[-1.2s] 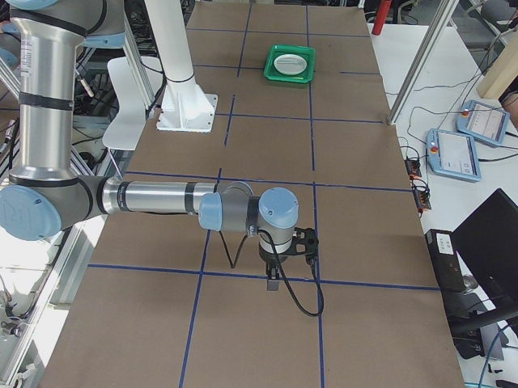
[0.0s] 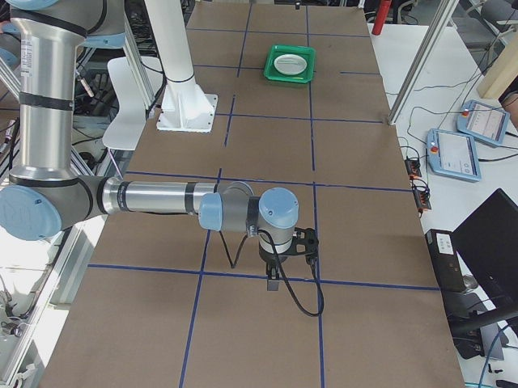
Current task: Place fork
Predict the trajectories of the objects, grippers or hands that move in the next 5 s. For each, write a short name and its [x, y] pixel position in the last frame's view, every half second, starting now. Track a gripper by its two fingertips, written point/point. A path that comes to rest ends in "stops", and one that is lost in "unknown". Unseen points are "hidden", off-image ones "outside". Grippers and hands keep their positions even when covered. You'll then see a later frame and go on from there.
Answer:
white plastic fork: [290, 63] [290, 63] [290, 63] [290, 63] [290, 63] [290, 63] [290, 63] [290, 59] [291, 55] stops
right gripper: [297, 10]/[297, 7] [299, 32]/[299, 29] [296, 45]/[296, 42] [293, 57]/[293, 54] [291, 64]/[291, 61] [291, 65]/[291, 62] [291, 65]/[291, 63] [291, 61]/[291, 59] [292, 56]/[292, 55] [292, 52]/[292, 50] [293, 50]/[293, 47]

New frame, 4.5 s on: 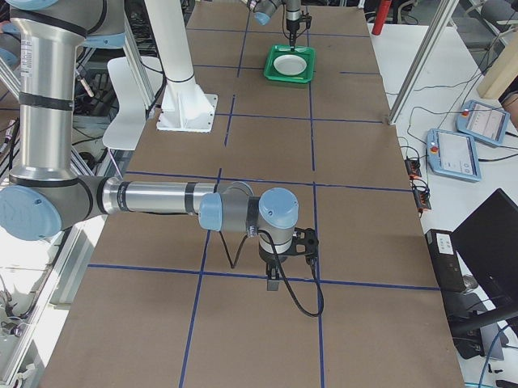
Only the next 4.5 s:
right gripper: [292, 52]/[292, 50] [293, 50]/[293, 47] [294, 47]/[294, 44] [298, 30]/[298, 27] outside outside outside outside outside outside

